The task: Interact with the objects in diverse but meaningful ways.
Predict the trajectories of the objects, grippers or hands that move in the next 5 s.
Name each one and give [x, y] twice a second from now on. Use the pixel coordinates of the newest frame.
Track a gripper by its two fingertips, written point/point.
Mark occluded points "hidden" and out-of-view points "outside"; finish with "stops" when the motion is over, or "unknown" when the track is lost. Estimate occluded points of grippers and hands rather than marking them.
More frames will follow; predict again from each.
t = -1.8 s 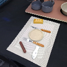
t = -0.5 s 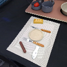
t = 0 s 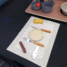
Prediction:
red toy strawberry: [38, 5] [36, 5] [35, 5] [35, 5] hidden hidden hidden [34, 5] stops
gripper: outside outside outside [37, 5]/[40, 0] [33, 12]/[38, 7] [30, 19]/[36, 14] [26, 27]/[33, 21] [22, 34]/[31, 28] [20, 38]/[29, 32] [17, 42]/[26, 37] [15, 46]/[24, 40]

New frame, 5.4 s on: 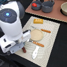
brown toy sausage: [23, 47] [22, 48] [21, 49] [27, 45] [34, 40] [42, 32] [48, 25] [51, 19] [52, 15] [51, 9] [52, 5]
gripper: [14, 48]/[23, 43] [15, 49]/[23, 44] [19, 49]/[22, 47] [25, 48]/[26, 47] [31, 40]/[33, 39] [40, 32]/[41, 31] [45, 25]/[47, 24] [49, 20]/[50, 18] [51, 15]/[51, 14] [52, 10]/[52, 9] [52, 6]/[53, 5]

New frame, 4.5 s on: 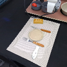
brown toy sausage: [51, 9] [52, 5] [52, 2] hidden hidden hidden hidden hidden hidden hidden hidden
gripper: [52, 10]/[52, 9] [52, 6]/[53, 5] [54, 1]/outside outside outside [50, 0]/outside [50, 2]/outside outside [54, 2]/outside [54, 3]/outside [54, 5]/[52, 0]

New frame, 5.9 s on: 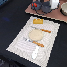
gray two-handled pot: [47, 7] [48, 7] [48, 7] [50, 6] [52, 5] [52, 4] [50, 7] [49, 9] [48, 12] [48, 14] [45, 16]
gripper: [52, 9]/[51, 4] [51, 11]/[50, 6] [50, 11]/[50, 8] [50, 10]/[50, 10] [54, 7]/[54, 7] [54, 6]/[54, 6] [51, 10]/[51, 10] [49, 13]/[49, 13] [47, 16]/[47, 16] [44, 17]/[44, 17] [40, 18]/[40, 18]

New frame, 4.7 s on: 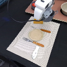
brown toy sausage: hidden hidden hidden [35, 17] [32, 19] [30, 20] [28, 21] [25, 22] [23, 23] [23, 24] [23, 26]
gray two-handled pot: [48, 15] [44, 16] [40, 16] [36, 17] [32, 18] [30, 20] [27, 21] [24, 21] [22, 22] [21, 23] [21, 25]
gripper: [43, 17]/[43, 17] [38, 18]/[38, 18] [34, 17]/[34, 17] [30, 18]/[30, 18] [26, 19]/[26, 19] [23, 21]/[23, 21] [21, 21]/[21, 21] [18, 22]/[18, 22] [15, 24]/[15, 24] [15, 25]/[15, 24] [15, 27]/[15, 27]

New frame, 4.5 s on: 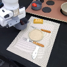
brown toy sausage: [23, 24] [23, 26] [23, 26] stops
gray two-handled pot: [21, 23] [21, 25] [20, 25] stops
gripper: [15, 25]/[15, 24] [15, 27]/[15, 27] [14, 27]/[15, 26] [10, 24]/[17, 20] [13, 20]/[21, 16] [23, 18]/[30, 13] [30, 17]/[36, 12] [35, 19]/[39, 13] [37, 20]/[39, 14] [37, 21]/[38, 15] [38, 21]/[39, 16]

